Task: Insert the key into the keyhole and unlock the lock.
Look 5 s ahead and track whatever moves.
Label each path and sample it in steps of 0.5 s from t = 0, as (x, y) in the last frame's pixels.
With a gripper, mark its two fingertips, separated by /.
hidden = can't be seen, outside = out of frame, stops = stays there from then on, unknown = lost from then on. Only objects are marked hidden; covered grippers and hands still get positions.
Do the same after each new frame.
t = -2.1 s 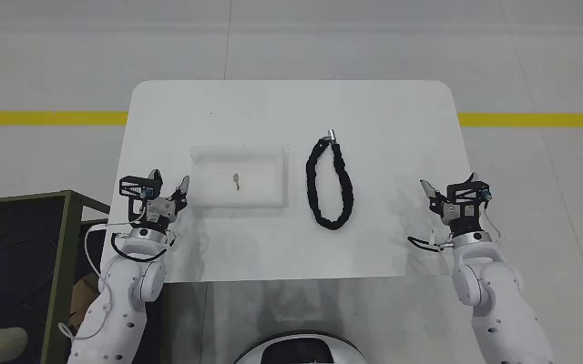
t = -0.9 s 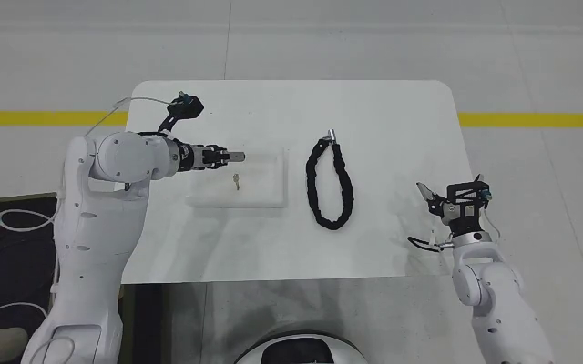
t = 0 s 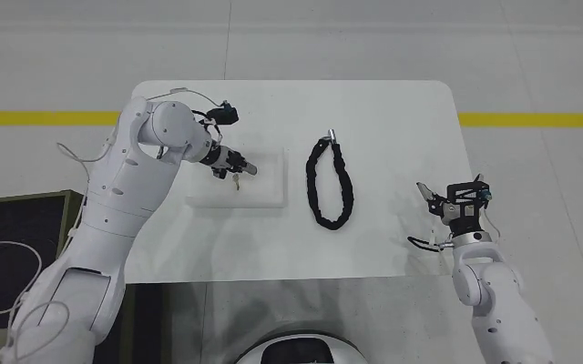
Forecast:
small silver key: (237, 181) (237, 181) (237, 181) (236, 181) (233, 168) (240, 139) (234, 142) stops
robot's left gripper: (223, 168)/(258, 172) (230, 177)/(247, 178) (232, 175)/(238, 175) (235, 176)/(237, 176) (233, 161)/(233, 161) (236, 132)/(237, 132) (227, 134)/(227, 134) stops
robot's right gripper: (418, 184)/(479, 177) (418, 184)/(479, 177) (418, 184)/(479, 177) (418, 184)/(479, 177) (418, 184)/(479, 177) (418, 184)/(479, 177) (418, 184)/(479, 177) (371, 170)/(427, 150) (314, 162)/(361, 142) (314, 154)/(362, 135) (314, 154)/(362, 135)

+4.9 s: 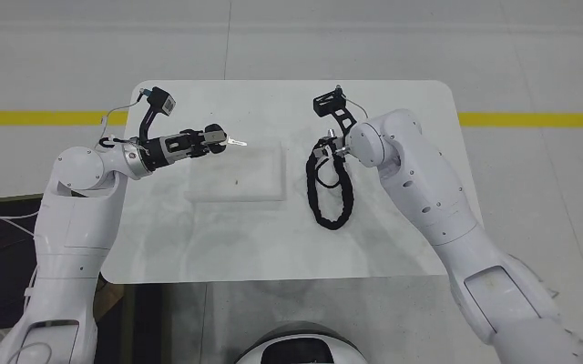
small silver key: (234, 142) (234, 142) (234, 142) (234, 142) (234, 142) (234, 142) (234, 142) (234, 142) (234, 142) (248, 143) (263, 143)
black sleeved chain lock: (330, 181) (330, 181) (330, 181) (331, 179) (332, 178) (329, 179) (333, 170) (337, 160) (342, 150) (331, 161) (320, 173)
robot's left gripper: (227, 134)/(227, 134) (227, 134)/(227, 134) (227, 134)/(227, 134) (227, 134)/(227, 134) (227, 134)/(227, 134) (227, 134)/(227, 134) (227, 134)/(227, 134) (227, 134)/(227, 134) (227, 134)/(227, 134) (223, 125)/(223, 125) (259, 123)/(258, 123)
robot's right gripper: (314, 154)/(362, 135) (314, 155)/(361, 135) (316, 164)/(362, 146) (319, 158)/(352, 146) (326, 152)/(346, 146) (336, 149)/(337, 149) (342, 139)/(342, 139) (338, 160)/(338, 160) (359, 127)/(358, 127) (362, 126)/(360, 127) (329, 147)/(328, 147)

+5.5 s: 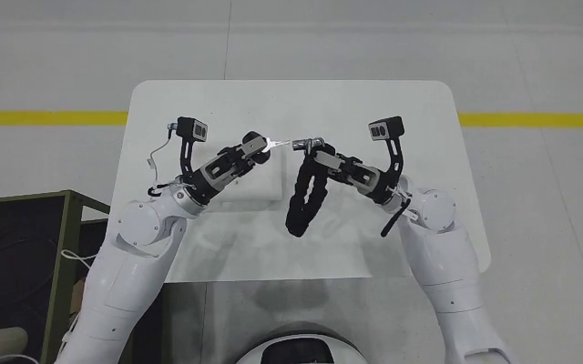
small silver key: (277, 144) (280, 145) (283, 147) (284, 149) (286, 152) (288, 157) (288, 158) (288, 159) (288, 160) (293, 162) (305, 147)
black sleeved chain lock: (310, 184) (312, 180) (315, 176) (311, 180) (309, 180) (311, 182) (310, 183) (310, 183) (313, 183) (314, 181) (327, 163)
robot's left gripper: (266, 139)/(266, 139) (268, 139)/(268, 139) (272, 142)/(272, 142) (274, 144)/(274, 144) (278, 151)/(278, 151) (280, 157)/(280, 157) (285, 165)/(286, 165) (282, 160)/(282, 161) (286, 164)/(287, 165) (284, 169)/(285, 170) (260, 142)/(293, 195)
robot's right gripper: (313, 156)/(312, 156) (314, 153)/(314, 153) (314, 155)/(314, 154) (309, 159)/(309, 159) (309, 155)/(309, 155) (310, 160)/(309, 160) (310, 161)/(310, 161) (309, 160)/(309, 161) (312, 155)/(312, 155) (311, 158)/(311, 158) (333, 141)/(334, 141)

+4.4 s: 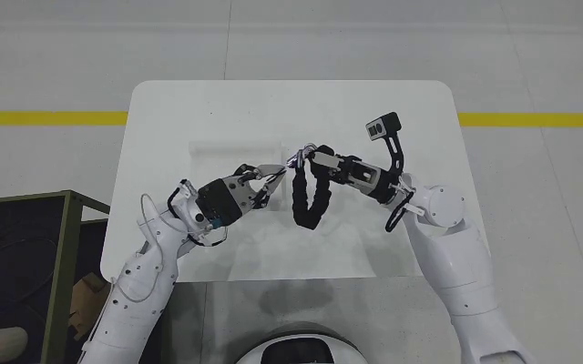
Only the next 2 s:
small silver key: (291, 165) (303, 150) (316, 147) (329, 147) (343, 147)
black sleeved chain lock: (312, 185) (324, 167) (328, 171) (328, 180) (329, 190)
robot's left gripper: (286, 170)/(286, 170) (266, 146)/(292, 189) (254, 138)/(293, 202) stops
robot's right gripper: (311, 157)/(311, 157) (330, 142)/(330, 142) (321, 167)/(322, 166) (349, 144)/(350, 144) (362, 140)/(395, 138)

